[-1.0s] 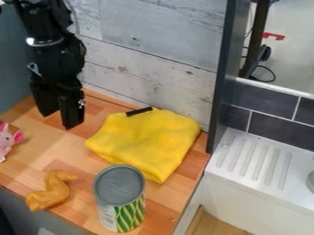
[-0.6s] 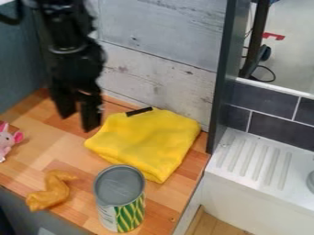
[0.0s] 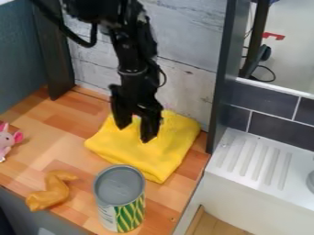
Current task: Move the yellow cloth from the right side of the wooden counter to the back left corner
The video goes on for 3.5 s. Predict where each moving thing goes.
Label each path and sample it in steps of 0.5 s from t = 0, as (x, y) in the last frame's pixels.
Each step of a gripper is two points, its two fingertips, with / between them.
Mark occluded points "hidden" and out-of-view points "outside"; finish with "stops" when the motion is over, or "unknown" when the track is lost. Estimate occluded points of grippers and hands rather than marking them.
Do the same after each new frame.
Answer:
yellow cloth: (145, 142) (145, 143) (145, 141) (107, 119) (82, 109) (72, 106) stops
black robot gripper: (123, 128)/(147, 141) (129, 143)/(152, 158) (130, 144)/(151, 159) (93, 121)/(113, 135) (69, 111)/(88, 123) (55, 108)/(73, 119) (44, 98)/(64, 110) (42, 113)/(63, 126)

